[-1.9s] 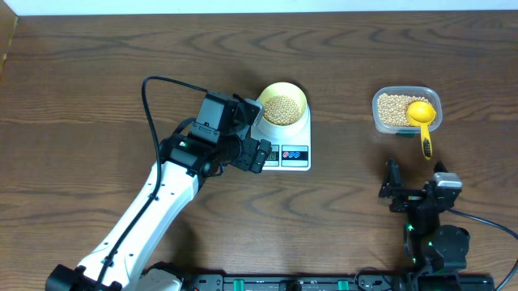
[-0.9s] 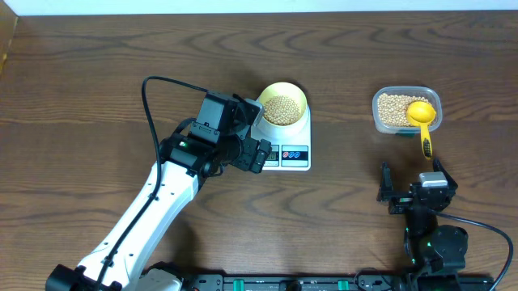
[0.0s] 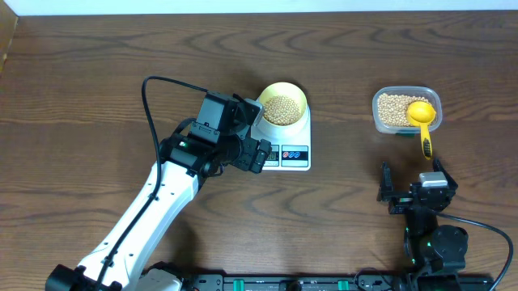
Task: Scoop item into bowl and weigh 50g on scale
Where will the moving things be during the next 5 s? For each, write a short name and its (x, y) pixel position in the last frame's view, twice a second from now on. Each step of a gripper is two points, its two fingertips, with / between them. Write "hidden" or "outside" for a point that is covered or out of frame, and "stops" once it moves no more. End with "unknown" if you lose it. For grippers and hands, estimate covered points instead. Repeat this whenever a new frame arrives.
robot's left gripper: (238, 135)/(269, 151) (238, 135)/(269, 151) (238, 135)/(269, 151) (238, 135)/(269, 151) (238, 135)/(269, 151) (238, 135)/(269, 151) (238, 135)/(269, 151) (237, 136)/(270, 152) (229, 124)/(265, 140) (197, 106)/(239, 113) (160, 109)/(205, 106)

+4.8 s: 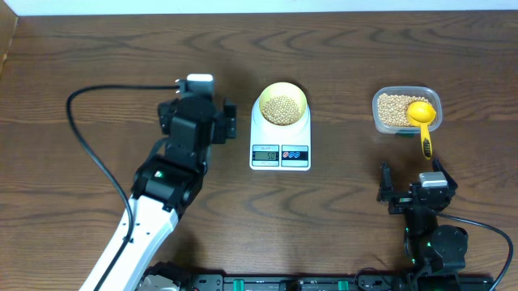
robot's left gripper: (177, 101)/(222, 102) (124, 125)/(170, 114) (114, 155)/(160, 142) (116, 166)/(161, 153) (121, 166)/(165, 154) (120, 169)/(164, 158) (120, 167)/(163, 155) (122, 165)/(164, 154) (131, 167)/(172, 158) (140, 167)/(181, 160) (144, 165)/(186, 162)

